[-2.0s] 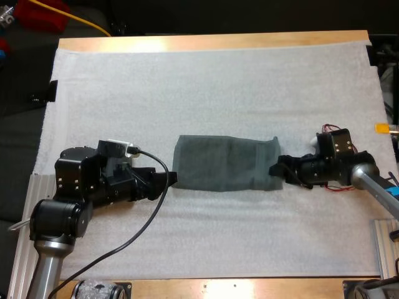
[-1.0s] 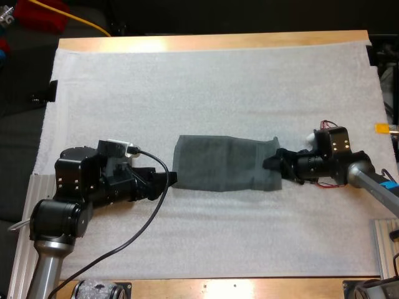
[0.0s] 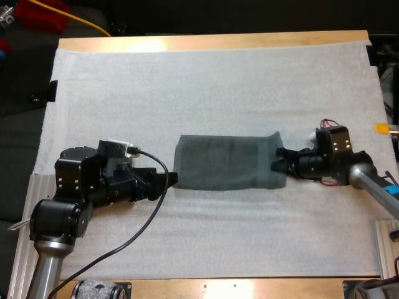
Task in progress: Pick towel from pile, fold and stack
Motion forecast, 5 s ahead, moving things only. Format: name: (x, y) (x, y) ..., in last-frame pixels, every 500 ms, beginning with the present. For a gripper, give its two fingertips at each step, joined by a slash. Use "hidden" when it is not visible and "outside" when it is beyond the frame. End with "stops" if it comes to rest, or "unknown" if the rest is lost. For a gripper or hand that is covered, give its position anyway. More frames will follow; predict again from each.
dark gray towel: (229, 163) (256, 167) (269, 171) (255, 171) (249, 172) stops
robot's right gripper: (279, 165)/(279, 165) (308, 165)/(309, 165) (316, 166)/(317, 165) (259, 168)/(260, 168) (248, 171)/(248, 171) (224, 160)/(246, 155) (229, 171)/(252, 168) (214, 186)/(236, 184) (208, 193)/(229, 191) (212, 179)/(233, 171) (238, 184)/(264, 170)

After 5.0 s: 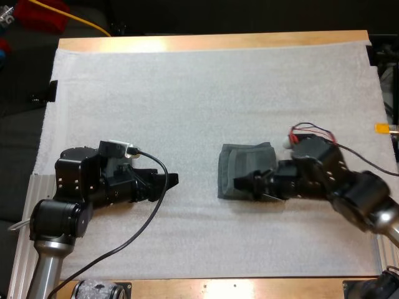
dark gray towel: (247, 173) (247, 173) (247, 173) (247, 173) (247, 173) (247, 173) (247, 173) (249, 173) (251, 173) (246, 172) (206, 170)
robot's left gripper: (159, 173)/(176, 173) (161, 174)/(178, 174) (165, 171)/(183, 167) (193, 168)/(212, 163) (205, 174)/(222, 164) (208, 172)/(224, 160) (207, 179)/(223, 164) (222, 180)/(241, 166) (238, 183)/(259, 170) (248, 178)/(249, 177) (212, 177)/(214, 177)
robot's right gripper: (238, 184)/(264, 170) (254, 182)/(281, 166) (261, 178)/(290, 164) (262, 179)/(291, 165) (265, 185)/(296, 171) stops

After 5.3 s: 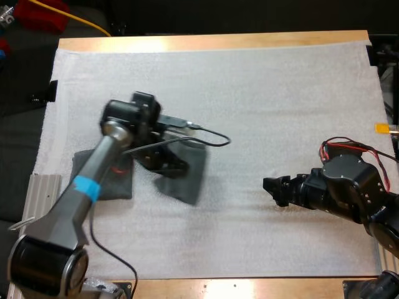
dark gray towel: (181, 169) (116, 159) (107, 160) (106, 162) (104, 164) stops
robot's left gripper: (172, 168)/(174, 168) (117, 157)/(118, 157) (100, 159)/(102, 159) (80, 164)/(100, 163) (80, 167)/(109, 163) (96, 175)/(124, 170) (100, 182)/(126, 176) (94, 151)/(121, 145) (99, 152)/(125, 147) (104, 134)/(129, 127) (92, 119)/(120, 113)
robot's right gripper: (266, 184)/(297, 170) (266, 185)/(296, 171) (266, 185)/(296, 171) (265, 186)/(295, 172) (264, 187)/(294, 172) (252, 182)/(278, 165) (252, 183)/(277, 165) (252, 183)/(277, 165) (251, 185)/(275, 167) (251, 185)/(275, 167) (252, 182)/(278, 164)

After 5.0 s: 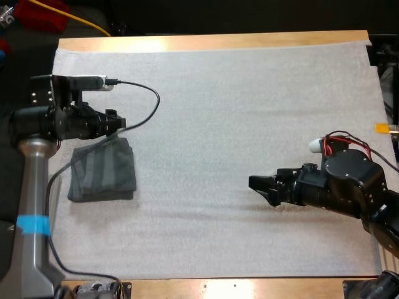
robot's left gripper: (92, 119)/(120, 113) (102, 121)/(133, 120) (91, 131)/(124, 130) (81, 156)/(116, 157) (68, 206)/(106, 208) (74, 246)/(110, 250) (81, 252)/(116, 255) (76, 219)/(112, 224) (87, 214)/(121, 219) stops
robot's right gripper: (252, 182)/(278, 164) (280, 154)/(311, 141) (346, 151)/(385, 143) (375, 168)/outside (391, 193)/outside (392, 232)/outside (387, 238)/outside (391, 218)/outside (377, 208)/outside (367, 215)/outside (367, 215)/outside

